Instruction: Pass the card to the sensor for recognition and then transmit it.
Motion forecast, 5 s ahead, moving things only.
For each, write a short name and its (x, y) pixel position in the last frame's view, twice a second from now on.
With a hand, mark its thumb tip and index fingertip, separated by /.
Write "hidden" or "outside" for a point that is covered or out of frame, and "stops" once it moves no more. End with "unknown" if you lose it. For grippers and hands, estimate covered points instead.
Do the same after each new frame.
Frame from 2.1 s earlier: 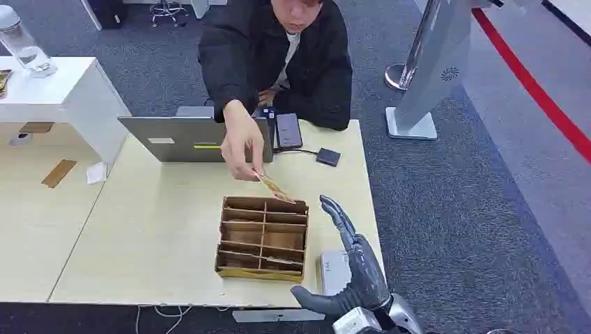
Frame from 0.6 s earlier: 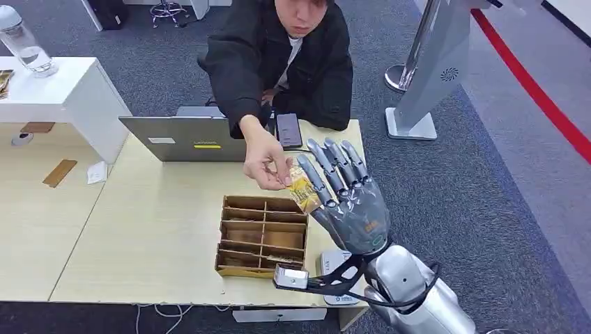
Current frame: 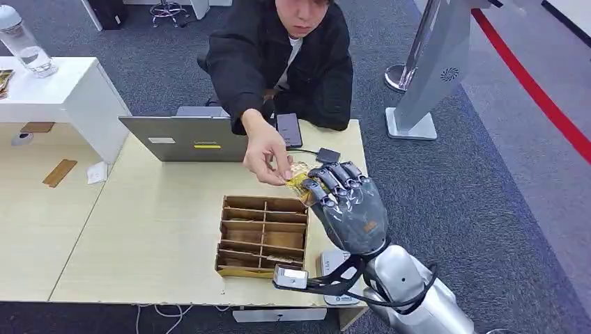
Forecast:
yellow printed card: (303, 184) (306, 191) (303, 196) (304, 204) (312, 217) (322, 231) (329, 243) (334, 251) (337, 257) (339, 261) (340, 263)
dark smartphone: (288, 131) (288, 131) (288, 131) (288, 131) (286, 123) (282, 103) (277, 93) (271, 99) (272, 102) (281, 100) (295, 99)
gray robot hand: (306, 193)/(304, 184) (304, 196)/(300, 187) (303, 199)/(299, 190) (308, 206)/(304, 197) (318, 220)/(315, 208) (327, 234)/(327, 221) (334, 245)/(336, 232) (337, 252)/(340, 239) (339, 258)/(344, 244) (340, 262)/(348, 249) (341, 264)/(350, 251)
human hand on the left: (288, 175)/(284, 183) (282, 92)/(267, 114) (231, 73)/(228, 85) (243, 73)/(243, 82) (253, 69)/(255, 79) (256, 73)/(261, 86) (258, 78)/(263, 93) (260, 85)/(259, 99) (264, 90)/(261, 103) (271, 90)/(273, 103) (276, 90)/(283, 106)
human hand on the right: (267, 93)/(264, 101) outside (268, 99)/(274, 105) (283, 114)/(303, 122) (277, 120)/(299, 132) (278, 98)/(300, 113) (278, 85)/(297, 103) (276, 87)/(286, 104) (278, 88)/(284, 104) (285, 86)/(293, 102) (294, 86)/(306, 101)

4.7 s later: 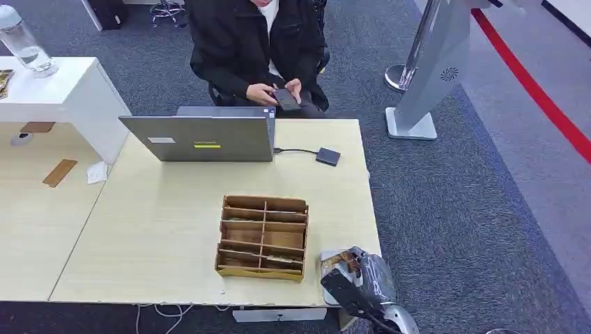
dark smartphone: (285, 99) (301, 99) (307, 101) (298, 113) (296, 116) (292, 120) (290, 125) (288, 128) stops
human hand on the left: (274, 90)/(278, 103) (278, 90)/(287, 108) (282, 83)/(292, 102) (272, 80)/(281, 99) (259, 88)/(265, 101) (250, 91)/(254, 100) (228, 93)/(229, 101) (183, 106)/(176, 112) (164, 114)/(151, 118) (164, 114)/(151, 118) (171, 98)/(159, 103)
human hand on the right: (287, 86)/(297, 102) (299, 87)/(312, 101) (304, 88)/(319, 101) (297, 94)/(311, 113) (296, 98)/(308, 118) (294, 101)/(305, 123) (286, 106)/(303, 126) (281, 110)/(301, 128) (280, 111)/(301, 126) (283, 102)/(303, 117) (293, 100)/(306, 113)

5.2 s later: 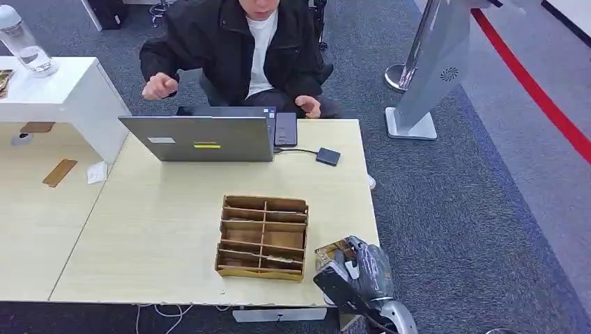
yellow printed card: (335, 254) (331, 248) (327, 236) (324, 213) (320, 191) (295, 163) (238, 126) (193, 96) hidden hidden hidden
gray robot hand: (339, 253)/(347, 240) (336, 248)/(342, 236) (332, 237)/(337, 225) (327, 216)/(331, 203) (322, 194)/(326, 182) (314, 188)/(321, 165) (301, 203)/(316, 157) (288, 222)/(308, 157) (273, 254)/(284, 192) (265, 279)/(262, 220) (269, 285)/(259, 229)
human hand on the left: (175, 88)/(163, 93) (257, 91)/(250, 104) (291, 144)/(286, 163) (297, 158)/(293, 172) (302, 172)/(301, 182) (285, 164)/(288, 172) (235, 124)/(243, 133) (190, 95)/(199, 105) (169, 110)/(160, 115) (165, 113)/(152, 117) (165, 113)/(152, 117)
human hand on the right: (297, 102)/(307, 114) (299, 102)/(311, 115) (300, 102)/(312, 115) (301, 102)/(313, 115) (301, 102)/(314, 116) (297, 104)/(311, 116) (288, 107)/(302, 116) (281, 110)/(294, 116) (282, 111)/(289, 114) (278, 106)/(286, 115) (277, 104)/(285, 115)

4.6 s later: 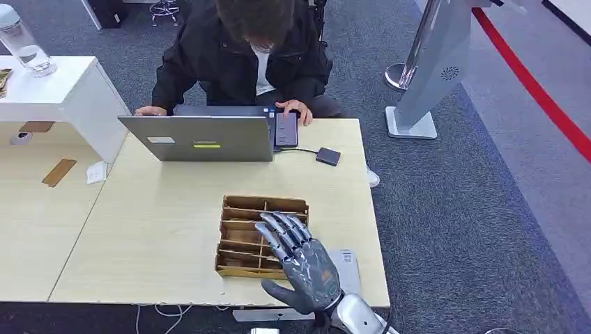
gray robot hand: (264, 284)/(258, 225) (270, 285)/(259, 231) (276, 286)/(261, 236) (276, 282)/(264, 245) (277, 285)/(264, 246) (279, 282)/(267, 248) (283, 276)/(272, 250) (283, 274)/(274, 250) (282, 270)/(277, 254) (281, 264)/(279, 255) (279, 260)/(278, 251)

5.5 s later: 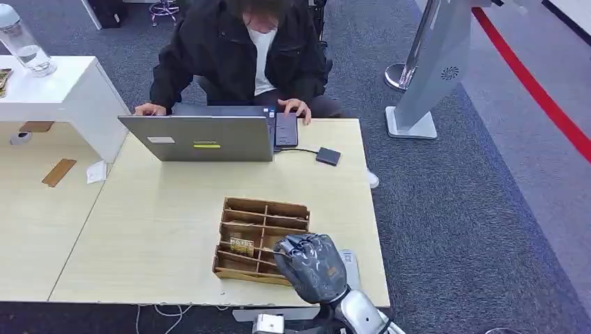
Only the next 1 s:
yellow printed card: (281, 254) (285, 241) (289, 228)
gray robot hand: (278, 257)/(276, 247) (284, 245)/(282, 235) (290, 233)/(287, 223)
human hand on the left: (164, 113)/(152, 116) (192, 126)/(187, 134) (221, 140)/(222, 151)

